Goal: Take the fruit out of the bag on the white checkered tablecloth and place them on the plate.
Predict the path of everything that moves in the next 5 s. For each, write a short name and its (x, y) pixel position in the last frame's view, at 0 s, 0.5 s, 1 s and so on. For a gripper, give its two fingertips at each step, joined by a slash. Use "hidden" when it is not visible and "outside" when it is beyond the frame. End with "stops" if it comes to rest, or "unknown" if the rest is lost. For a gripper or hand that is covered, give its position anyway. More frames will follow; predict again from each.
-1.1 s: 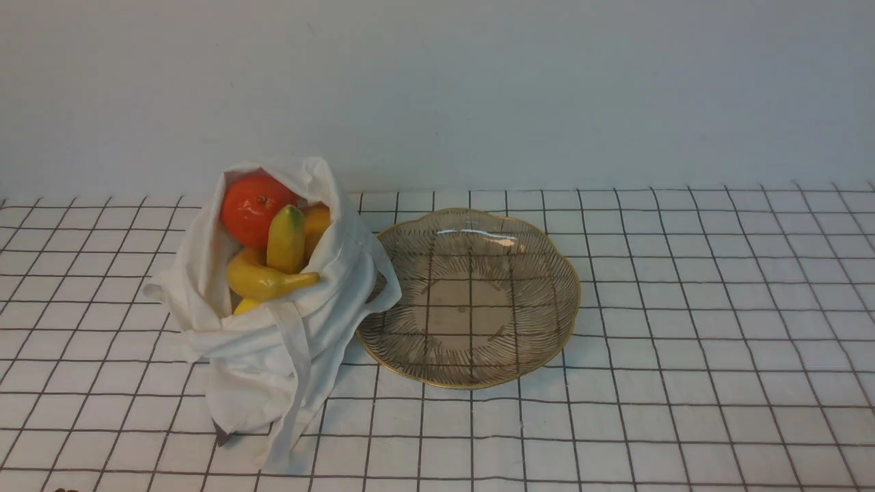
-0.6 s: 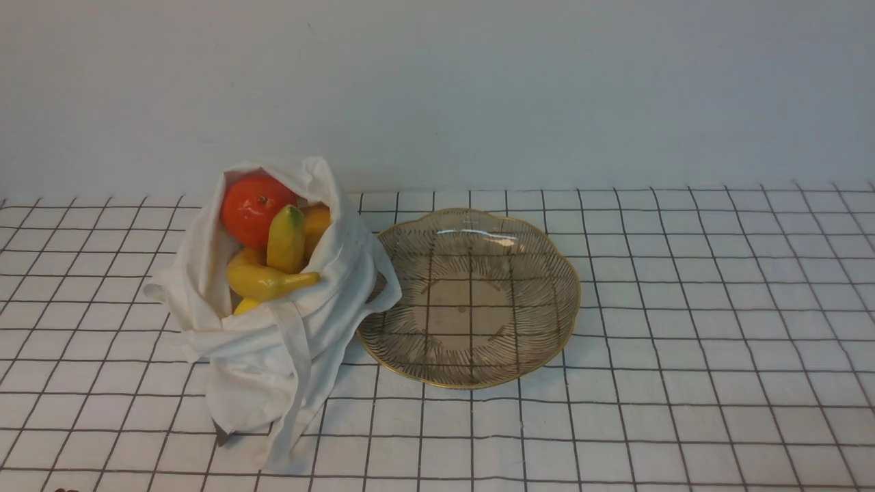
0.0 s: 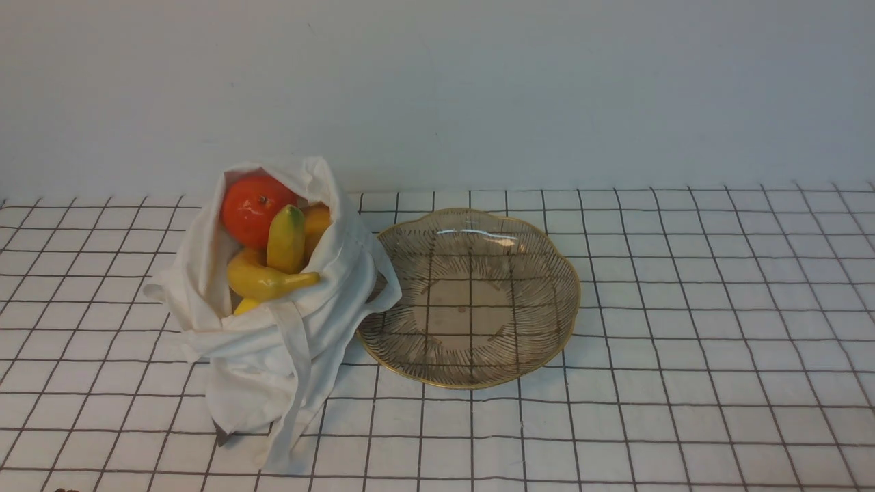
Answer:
long yellow banana with green tip: (286, 262) (286, 262) (286, 262) (286, 262) (286, 262) (286, 262) (287, 263) (288, 245) (286, 185) (395, 140) (480, 248)
robot's left gripper: outside outside outside (49, 380)/(49, 380) (246, 374)/(246, 374) (261, 226)/(262, 226) (260, 214)/(310, 226) (280, 233)/(308, 241) (239, 138)/(274, 143) (340, 60)/(375, 54) (465, 215)/(493, 216)

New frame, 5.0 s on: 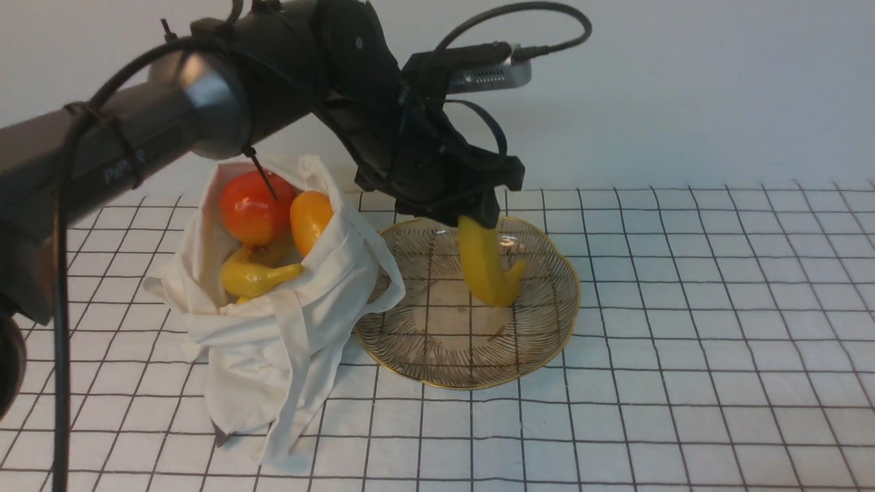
long yellow banana with green tip: (484, 258) (485, 295) (507, 282) (494, 290) (484, 296) stops
robot's left gripper: (465, 218)/(493, 219) (423, 188)/(483, 200) (353, 17)/(358, 19) (153, 131)/(153, 131) (67, 412)/(67, 412) (82, 437)/(82, 437) (79, 424)/(79, 424) (30, 463)/(30, 463) outside outside outside

